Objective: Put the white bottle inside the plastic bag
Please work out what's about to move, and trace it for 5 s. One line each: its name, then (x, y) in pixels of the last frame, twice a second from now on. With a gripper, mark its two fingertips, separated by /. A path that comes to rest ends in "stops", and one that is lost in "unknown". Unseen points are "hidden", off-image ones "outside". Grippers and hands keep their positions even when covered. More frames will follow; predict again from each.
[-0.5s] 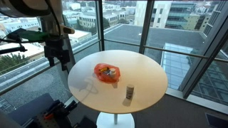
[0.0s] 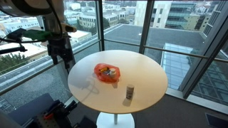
white bottle: (130, 92) (130, 92) (130, 92) (130, 92) (130, 92) (130, 92) (130, 92) (130, 92) (130, 92) (129, 91) (123, 83)
gripper: (66, 69)/(56, 65) (85, 64)/(76, 60) (105, 69)/(97, 64) (117, 73)/(108, 67) (120, 73)/(112, 67) (126, 81)/(120, 73) (131, 88)/(127, 78) (135, 88)/(131, 79) (134, 91)/(130, 82) (131, 90)/(129, 84) (125, 81)/(124, 78)

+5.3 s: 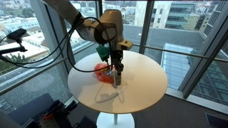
white bottle: (118, 78) (111, 70) (106, 63) (104, 62) (105, 62) (106, 63) (108, 65) stops
gripper: (119, 75)/(117, 72) (109, 63)/(107, 61) (107, 60)/(105, 58) (105, 60)/(103, 58) (106, 60)/(104, 57) (107, 60)/(106, 58) (109, 63)/(107, 60) (110, 63)/(108, 61) (111, 64)/(107, 59) (112, 63)/(107, 57) (111, 61)/(105, 57)

